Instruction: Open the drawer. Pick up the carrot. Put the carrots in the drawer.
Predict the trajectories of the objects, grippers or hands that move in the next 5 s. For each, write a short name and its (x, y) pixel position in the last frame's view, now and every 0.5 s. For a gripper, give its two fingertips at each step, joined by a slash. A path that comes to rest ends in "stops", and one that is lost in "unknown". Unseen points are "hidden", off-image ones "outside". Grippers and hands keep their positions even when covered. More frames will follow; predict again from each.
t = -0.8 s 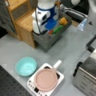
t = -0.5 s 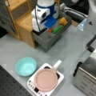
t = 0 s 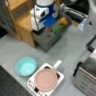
orange toy carrot: (48, 28) (48, 29) (48, 35) (47, 36) stops
gripper: (45, 30)/(48, 27) (45, 30)/(48, 27) (45, 31)/(48, 28) (43, 33)/(50, 27) (42, 32)/(51, 27) (45, 31)/(55, 27) (55, 29)/(68, 28) (59, 30)/(72, 31) (63, 33)/(76, 36) (66, 34)/(78, 39) (66, 35)/(77, 41)

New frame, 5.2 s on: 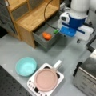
orange toy carrot: (47, 36) (47, 36) (47, 36) (47, 36) (47, 36) (45, 35) (44, 34) (43, 34) (43, 33) (41, 32) (40, 31)
gray fabric drawer: (51, 30) (51, 30) (51, 30) (51, 30) (50, 30) (49, 29) (48, 28) (47, 28) (46, 27) (44, 26) (43, 25)
gripper: (66, 36)/(77, 42) (65, 37)/(76, 42) (65, 37)/(76, 43) (64, 37)/(74, 43) (62, 36)/(72, 42) (61, 35)/(70, 41) (59, 34)/(68, 40) (57, 33)/(66, 39) (57, 33)/(66, 39) (55, 32)/(64, 38) (54, 32)/(63, 38)

